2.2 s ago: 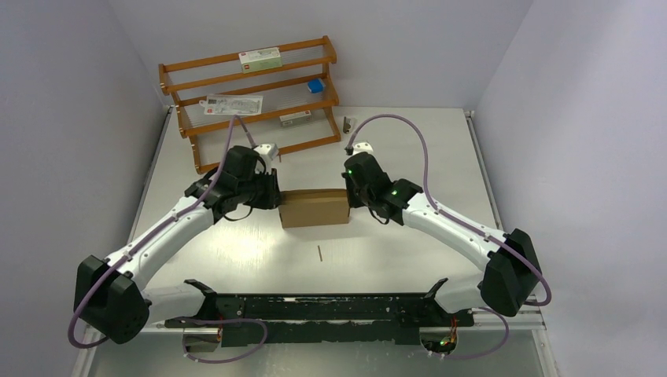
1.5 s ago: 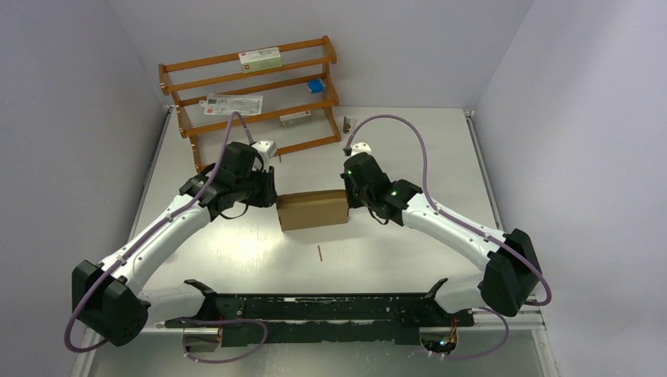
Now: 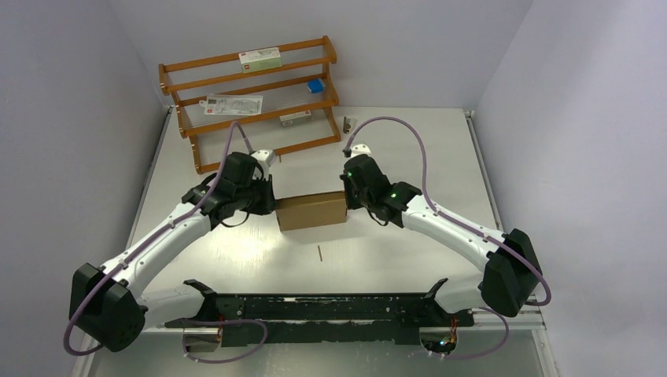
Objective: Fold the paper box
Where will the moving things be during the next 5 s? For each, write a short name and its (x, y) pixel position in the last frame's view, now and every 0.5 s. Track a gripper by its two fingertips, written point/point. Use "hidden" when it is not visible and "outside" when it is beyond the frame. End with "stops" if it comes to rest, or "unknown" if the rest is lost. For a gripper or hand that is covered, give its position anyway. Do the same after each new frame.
robot's left gripper: (276, 205)/(277, 206) (262, 201)/(282, 203) (258, 209)/(277, 199) (265, 210)/(280, 193) (272, 215)/(283, 198) (275, 210)/(281, 200) (275, 208)/(280, 200) (273, 205)/(276, 200) (272, 198)/(275, 195) stops
robot's right gripper: (348, 195)/(348, 195) (345, 197)/(354, 195) (346, 184)/(361, 187) (343, 187)/(356, 195) (340, 190)/(350, 197) (343, 189)/(349, 194) stops

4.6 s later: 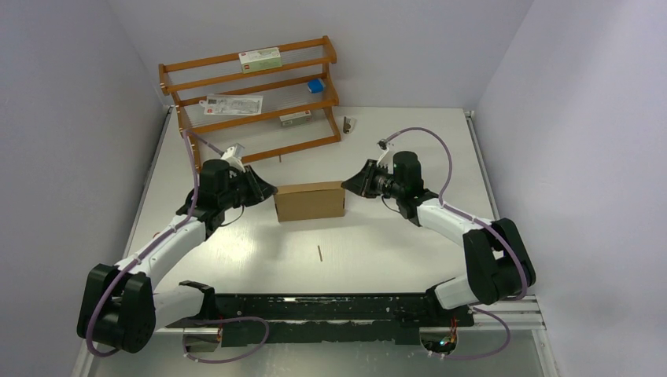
robot's left gripper: (272, 192)/(274, 191) (274, 194)/(276, 194) (272, 197)/(275, 196) (272, 199)/(274, 198) (271, 203)/(273, 202) (269, 194)/(272, 192) (264, 201)/(272, 193) (266, 200)/(273, 193) (267, 196)/(273, 190) (244, 175)/(259, 170) (226, 172)/(253, 173)
robot's right gripper: (345, 187)/(347, 188) (345, 190)/(347, 190) (347, 194)/(348, 194) (348, 197)/(349, 197) (347, 194)/(348, 195) (343, 184)/(347, 185) (341, 182)/(347, 185) (340, 187)/(343, 189) (341, 184)/(344, 186) (332, 173)/(348, 169) (318, 195)/(326, 172)

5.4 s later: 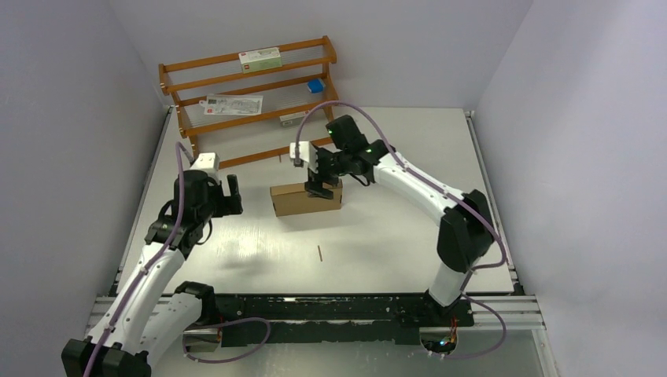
brown cardboard box: (306, 198) (306, 198) (313, 200) (315, 202) (314, 207) stops
robot's left gripper: (208, 198)/(239, 196) (206, 193)/(237, 190) (207, 191)/(237, 189) (211, 192)/(240, 190) (220, 189)/(250, 190) (224, 188)/(255, 191) (185, 198)/(218, 194) (179, 204)/(213, 197) stops
robot's right gripper: (308, 196)/(308, 170) (305, 201)/(305, 187) (317, 200)/(316, 190) (315, 209)/(315, 200) (311, 226)/(317, 197) (324, 191)/(352, 177) (396, 180)/(431, 186) (415, 188)/(450, 196) (411, 186)/(446, 193) (405, 184)/(439, 190) (404, 185)/(438, 190)

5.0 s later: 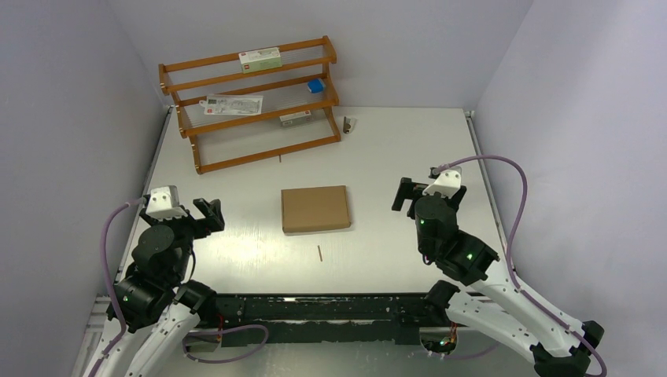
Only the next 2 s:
robot's right gripper: (403, 185)/(438, 190) (402, 185)/(437, 190) (390, 188)/(424, 189) (386, 190)/(420, 190) (396, 189)/(431, 191)

